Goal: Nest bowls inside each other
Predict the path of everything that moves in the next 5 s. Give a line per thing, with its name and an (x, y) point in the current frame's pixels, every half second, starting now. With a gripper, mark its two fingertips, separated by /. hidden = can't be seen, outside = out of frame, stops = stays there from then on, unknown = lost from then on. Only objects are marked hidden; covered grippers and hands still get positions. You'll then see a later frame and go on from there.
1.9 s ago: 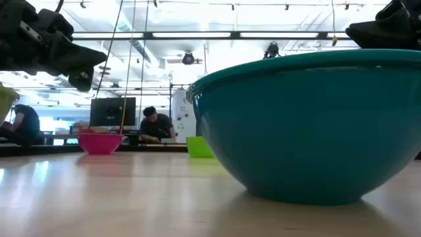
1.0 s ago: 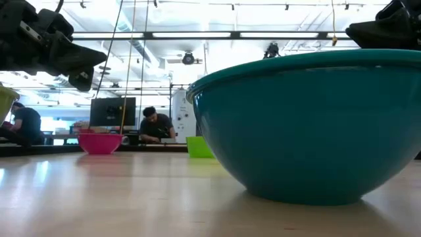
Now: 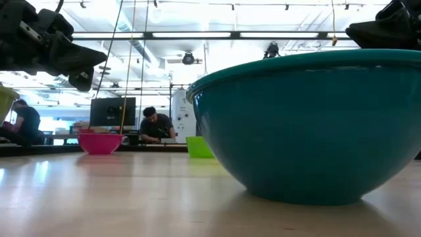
robot's left gripper: (103, 57)/(103, 57) (108, 54)/(108, 54) outside (106, 19)/(106, 19) (119, 45)/(119, 45) (125, 54)/(125, 42) (128, 85)/(132, 74) (139, 78)/(144, 66) (177, 49)/(182, 39) (194, 54)/(201, 50) (178, 71)/(178, 71)
robot's right gripper: (348, 32)/(345, 34) (348, 32)/(345, 35) (332, 32)/(331, 35) (316, 75)/(317, 77) (325, 91)/(328, 92) (342, 108)/(354, 108) (355, 139)/(368, 137) (319, 125)/(320, 125) (269, 87)/(270, 88) (245, 75)/(246, 75) (229, 48)/(234, 52)

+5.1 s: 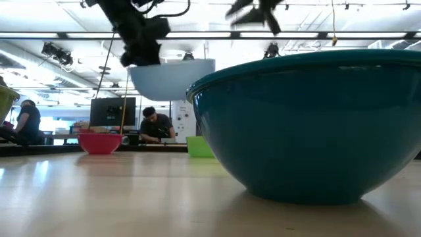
light blue bowl: (172, 80) (37, 31) hidden hidden hidden hidden hidden hidden hidden hidden hidden
teal bowl: (313, 122) (313, 122) (313, 122) (313, 122) (312, 121) (311, 120) (310, 118) (274, 109) (221, 97) (164, 83) (44, 33)
robot's left gripper: (164, 78)/(164, 78) (48, 58)/(47, 57) outside (58, 81)/(51, 73) (139, 69)/(138, 59) (146, 72)/(148, 60) (145, 71)/(146, 59) (159, 67)/(161, 56) (186, 75)/(192, 68) (159, 93)/(160, 93) (26, 55)/(25, 54)
robot's right gripper: (226, 14)/(231, 23) (258, 7)/(263, 15) (248, 29)/(254, 36) (243, 47)/(250, 54) (280, 67)/(284, 78) (292, 96)/(290, 110) (299, 141)/(297, 148) (240, 100)/(241, 101) (228, 85)/(229, 85) (199, 41)/(206, 50) (214, 70)/(224, 76)

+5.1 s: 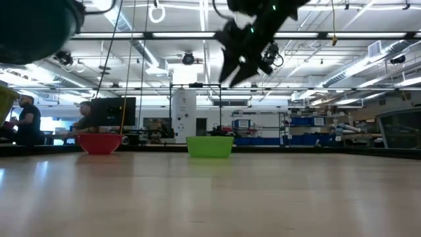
lime green bowl: (210, 147) (210, 147) (210, 146) (209, 131) (190, 82) (179, 72) (146, 74) (0, 25) hidden hidden hidden
robot's left gripper: (13, 52)/(12, 51) outside outside (84, 71)/(94, 59) (161, 48)/(170, 36) (167, 70)/(175, 65) (141, 84)/(141, 84) outside outside (65, 93)/(76, 92) (85, 120)/(98, 122)
robot's right gripper: (220, 82)/(230, 86) (231, 114)/(242, 119) (224, 133)/(236, 139) (226, 142)/(227, 142) (203, 87)/(203, 87) (197, 76)/(199, 77) (185, 23)/(189, 31) (215, 50)/(220, 54) (213, 58)/(218, 61) (216, 61)/(221, 65) (219, 65)/(224, 70)

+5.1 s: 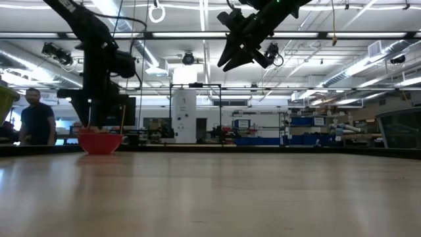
pink bowl: (100, 144) (105, 142) (108, 140) (20, 43) hidden hidden hidden hidden hidden hidden hidden
robot's left gripper: (87, 125)/(100, 127) (83, 138)/(93, 140) (94, 132)/(95, 132) (28, 68)/(28, 67) outside outside (121, 2)/outside (141, 2)/(141, 2) (121, 22)/(121, 22) (110, 34)/(110, 34) (101, 38)/(101, 38)
robot's right gripper: (219, 66)/(224, 70) (220, 66)/(225, 70) (220, 66)/(225, 71) (228, 74)/(233, 77) (231, 77)/(236, 80) (231, 75)/(236, 78) outside outside (321, 13)/(321, 13) (328, 36)/(328, 36) (335, 50)/(335, 51)

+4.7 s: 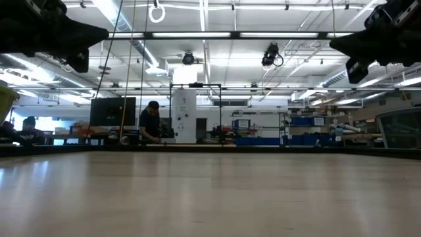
robot's left gripper: (107, 32)/(107, 32) (100, 38)/(100, 38) (104, 43)/(104, 43) (104, 49)/(104, 49) stops
robot's right gripper: (330, 44)/(330, 44) (336, 54)/(335, 54) (332, 62)/(331, 63) stops

